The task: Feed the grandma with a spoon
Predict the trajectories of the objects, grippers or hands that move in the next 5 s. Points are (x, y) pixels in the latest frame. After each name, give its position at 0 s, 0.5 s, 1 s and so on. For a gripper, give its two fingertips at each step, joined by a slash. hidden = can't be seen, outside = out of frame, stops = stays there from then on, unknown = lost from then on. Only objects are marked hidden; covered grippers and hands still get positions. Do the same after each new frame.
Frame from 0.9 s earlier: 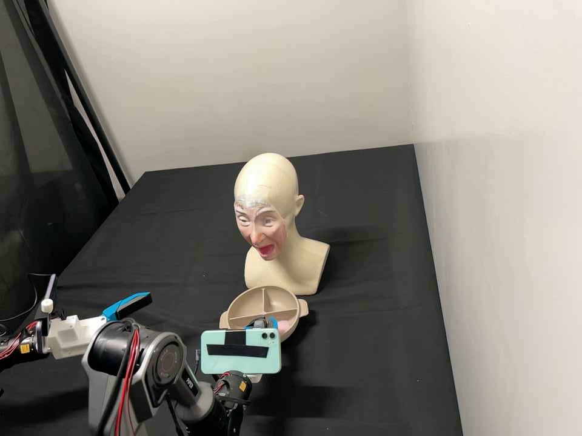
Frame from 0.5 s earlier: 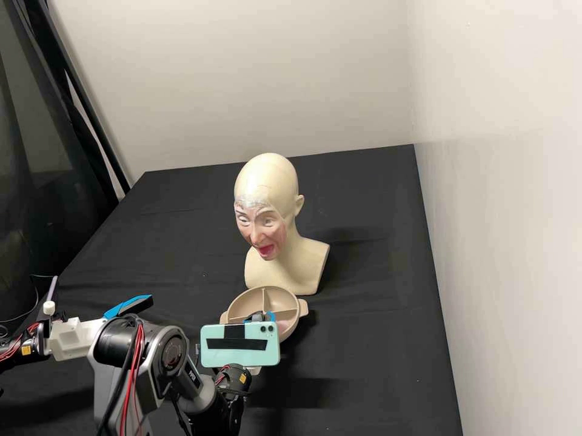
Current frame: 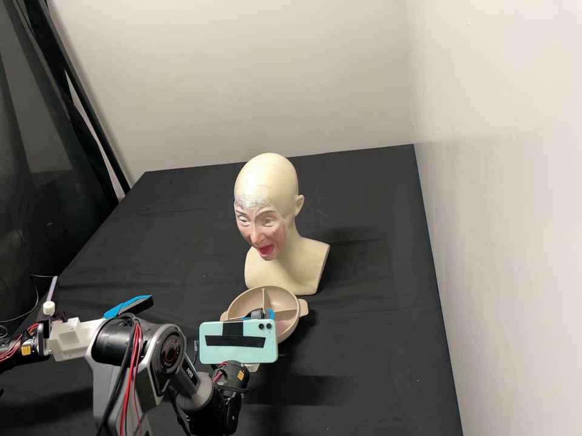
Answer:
spoon with gray handle: (256, 315) (257, 306) (258, 287) (256, 273) (256, 264) (253, 258) (255, 251) (248, 251) stops
right gripper: (256, 310)/(269, 310) (256, 299)/(269, 299) (258, 275)/(271, 276) (256, 262)/(269, 263) (255, 254)/(267, 255) (252, 249)/(265, 250) (254, 242)/(267, 242) (248, 241)/(260, 242) stops

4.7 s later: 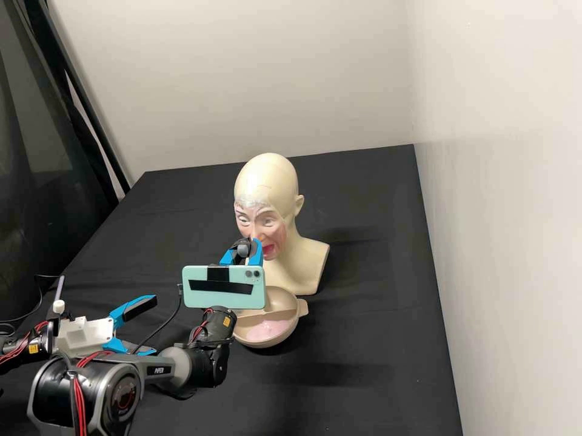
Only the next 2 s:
spoon with gray handle: (244, 248) (248, 252) (251, 253) (249, 256) (246, 264)
right gripper: (243, 239)/(256, 239) (247, 243)/(260, 243) (250, 245)/(263, 245) (248, 247)/(261, 248) (246, 254)/(258, 255)

